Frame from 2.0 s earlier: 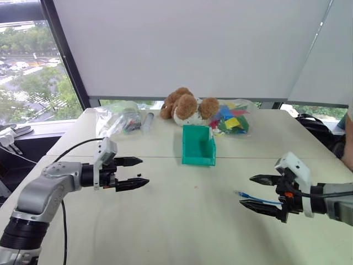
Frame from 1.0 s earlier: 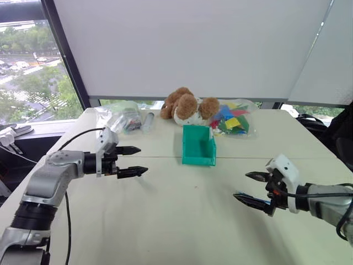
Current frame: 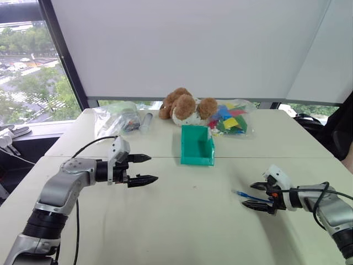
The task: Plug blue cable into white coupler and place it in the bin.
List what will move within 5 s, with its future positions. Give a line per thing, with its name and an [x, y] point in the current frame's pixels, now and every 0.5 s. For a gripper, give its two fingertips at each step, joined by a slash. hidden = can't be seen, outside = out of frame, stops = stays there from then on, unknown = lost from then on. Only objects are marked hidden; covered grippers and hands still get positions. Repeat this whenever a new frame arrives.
blue ethernet cable: [271, 200] [271, 200] [220, 202] [203, 205] [205, 205] [205, 205] [211, 176] [218, 144] [221, 145] [224, 146] [213, 143]
left gripper: [152, 158]/[158, 178] [150, 156]/[157, 176] [150, 154]/[158, 174] [153, 161]/[160, 182] [176, 182]/[176, 208] [178, 195]/[175, 219] [182, 176]/[182, 189] [190, 155]/[190, 158] [191, 155]/[191, 159] [193, 156]/[193, 160] [176, 156]/[178, 164]
right gripper: [250, 186]/[242, 203] [249, 196]/[248, 199] [198, 200]/[197, 203] [182, 201]/[181, 207] [198, 184]/[196, 211] [205, 178]/[200, 205] [209, 178]/[199, 201] [215, 174]/[199, 189] [203, 161]/[194, 170] [190, 147]/[188, 152] [187, 154]/[185, 158]

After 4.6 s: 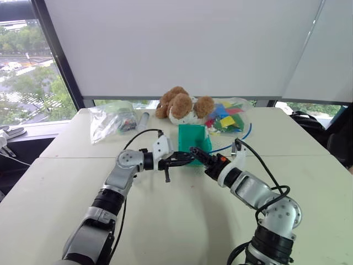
blue ethernet cable: [224, 146] [210, 142] [196, 139] [186, 137] [186, 137] [189, 142] [187, 154] [182, 168] [184, 167] [185, 173] [179, 177]
white coupler: [136, 179] [136, 179] [136, 179] [136, 179] [141, 178] [164, 186] [190, 199] stops
left gripper: [194, 156]/[194, 160] [172, 155]/[174, 166] [150, 155]/[153, 172] [135, 163]/[140, 182] [142, 175]/[147, 189] [168, 186]/[171, 193] [194, 201]/[196, 209] stops
right gripper: [191, 147]/[189, 152] [186, 155]/[184, 159] [181, 163]/[179, 167] [176, 169]/[175, 173] [176, 169]/[175, 173] [182, 172]/[181, 176] [185, 180]/[184, 185] [183, 189]/[181, 194] [184, 188]/[182, 193] [186, 191]/[186, 195] [183, 192]/[181, 195]

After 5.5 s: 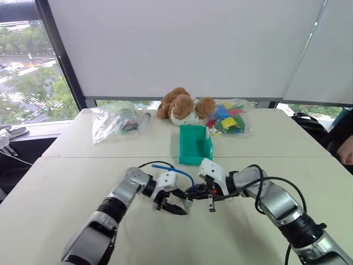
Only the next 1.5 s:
blue ethernet cable: [182, 174] [187, 133] [189, 114] [186, 120]
white coupler: [189, 203] [191, 166] [192, 148] [194, 150]
left gripper: [188, 198]/[188, 214] [162, 171]/[166, 191] [154, 166]/[161, 184] [154, 165]/[162, 182]
right gripper: [185, 192]/[184, 195] [189, 155]/[189, 159] [188, 133]/[190, 137] [187, 129]/[190, 132]

